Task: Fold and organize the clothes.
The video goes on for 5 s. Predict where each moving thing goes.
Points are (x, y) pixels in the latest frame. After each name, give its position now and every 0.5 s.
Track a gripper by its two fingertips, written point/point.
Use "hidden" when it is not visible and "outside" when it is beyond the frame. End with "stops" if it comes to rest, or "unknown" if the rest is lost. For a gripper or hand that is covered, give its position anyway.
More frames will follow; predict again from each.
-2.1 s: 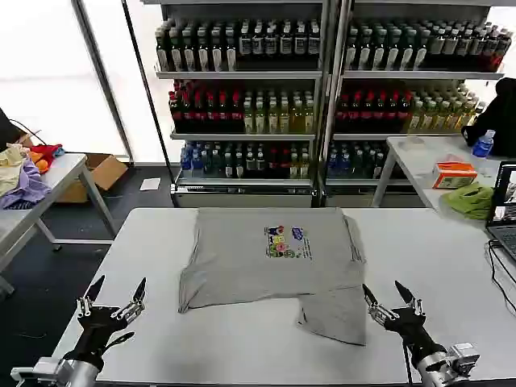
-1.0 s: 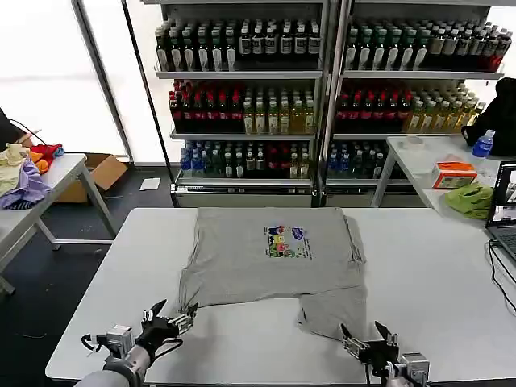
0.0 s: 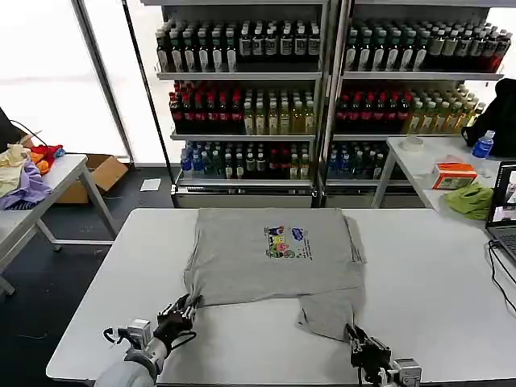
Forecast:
gray printed shirt: (276, 264) (275, 264) (272, 272) (269, 275) (267, 262) (265, 250) stops
robot's left gripper: (196, 302)/(197, 302) (191, 301)/(192, 301) (181, 310)/(181, 310) (179, 316)/(179, 316) (181, 292)/(181, 292) (182, 261)/(182, 261) (172, 252)/(195, 254) (154, 248)/(178, 251) (167, 275)/(192, 279) (184, 282)/(184, 282) (186, 284)/(186, 284)
robot's right gripper: (347, 328)/(347, 328) (347, 325)/(347, 325) (349, 350)/(349, 350) (345, 329)/(345, 329) (345, 276)/(345, 276) (331, 240)/(331, 240) (308, 228)/(332, 226) (327, 238)/(352, 236) (338, 263)/(351, 262) (339, 274)/(339, 274) (342, 278)/(342, 278)

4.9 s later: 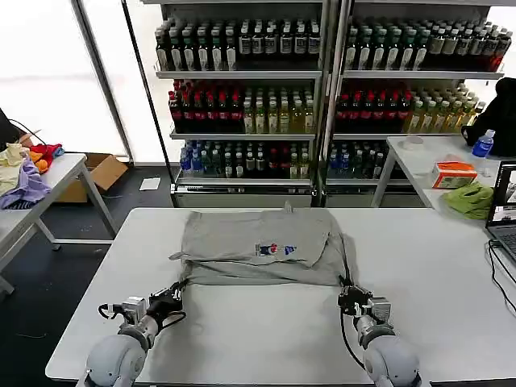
gray printed shirt: (264, 248) (267, 257) (270, 282) (273, 304) stops
robot's left gripper: (186, 284)/(187, 284) (182, 295)/(182, 295) (173, 323)/(173, 323) (158, 352)/(187, 363) (133, 332)/(164, 344) (143, 287)/(169, 297) (161, 262)/(184, 269) (169, 258)/(189, 264) (189, 265)/(189, 265) (188, 263)/(188, 263) (184, 254)/(184, 254)
robot's right gripper: (341, 277)/(341, 277) (349, 287)/(349, 287) (366, 319)/(366, 319) (359, 343)/(390, 341) (359, 295)/(390, 291) (333, 242)/(356, 235) (315, 230)/(335, 224) (307, 235)/(326, 229) (315, 234)/(315, 234) (316, 234)/(316, 234) (324, 226)/(324, 226)

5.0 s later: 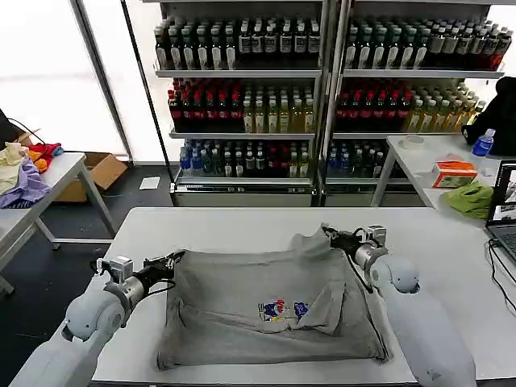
gray printed shirt: (272, 304) (272, 306) (274, 325) (278, 327) (278, 327) (278, 327) (278, 327) (277, 327) (230, 324) (190, 319) (194, 317)
robot's left gripper: (184, 254)/(184, 254) (181, 261)/(181, 261) (183, 294)/(183, 295) (171, 325)/(198, 338) (151, 313)/(181, 321) (155, 318)/(186, 320) (177, 325)/(178, 326) (181, 328)/(181, 328) (150, 316)/(150, 316) (84, 289)/(84, 289) (122, 265)/(122, 265)
robot's right gripper: (324, 226)/(324, 226) (336, 237)/(336, 237) (349, 277)/(349, 277) (344, 295)/(370, 290) (362, 271)/(389, 265) (382, 272)/(411, 267) (387, 268)/(417, 263) (391, 266)/(420, 261) (395, 261)/(425, 257) (389, 259)/(419, 255) (391, 262)/(421, 259)

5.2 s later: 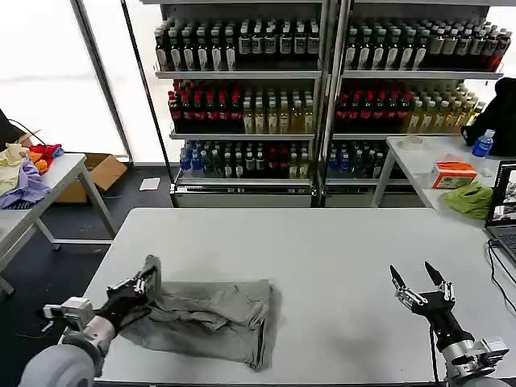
gray printed shirt: (205, 318) (210, 320) (215, 321) (218, 322) (218, 322) (218, 322) (220, 322) (223, 322) (198, 316) (130, 300) (112, 293)
robot's left gripper: (148, 268)/(148, 268) (197, 278)/(197, 278) (222, 287)/(222, 287) (227, 295)/(251, 290) (217, 282)/(240, 277) (153, 294)/(180, 293) (156, 307)/(183, 306) (186, 312)/(187, 312) (188, 308)/(188, 308) (102, 292)/(103, 292) (80, 264)/(80, 263)
robot's right gripper: (391, 264)/(421, 261) (388, 269)/(417, 266) (384, 272)/(413, 269) (381, 273)/(410, 270) (378, 272)/(407, 269) (375, 273)/(403, 269) (378, 273)/(407, 269) (379, 272)/(408, 269) (381, 271)/(409, 268) (378, 268)/(406, 265) (375, 271)/(403, 268)

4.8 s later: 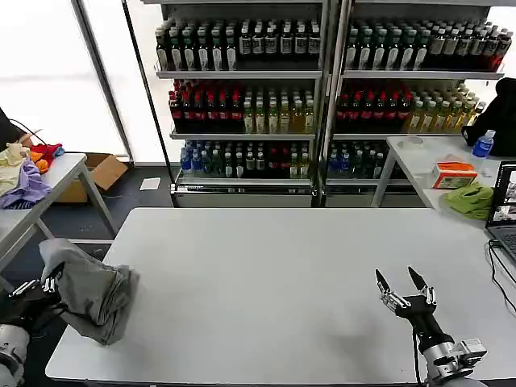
gray printed shirt: (89, 291) (147, 296) (206, 300) (229, 302) (229, 302) (237, 302) (277, 302) (309, 300) (312, 299) stops
robot's left gripper: (60, 271)/(61, 270) (164, 287)/(165, 287) (248, 281)/(274, 279) (241, 260)/(267, 258) (169, 242)/(199, 241) (141, 245)/(173, 245) (140, 249)/(172, 250) (149, 250)/(180, 251) (152, 249)/(184, 251) (151, 253)/(183, 255) (156, 254)/(188, 255)
robot's right gripper: (377, 268)/(405, 266) (368, 277)/(396, 275) (354, 286)/(382, 282) (312, 286)/(338, 283) (274, 287)/(274, 287) (268, 289)/(268, 289) (308, 290)/(308, 290) (338, 290)/(363, 287) (345, 258)/(372, 255) (304, 273)/(330, 269) (309, 273)/(335, 271)

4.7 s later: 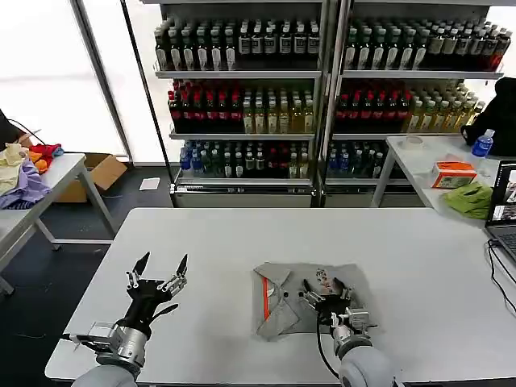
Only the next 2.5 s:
robot's right gripper: (304, 279)/(330, 276) (315, 261)/(343, 260) (391, 244)/(421, 244) (424, 249)/(456, 249) (429, 252)/(460, 251) (425, 254)/(456, 253)

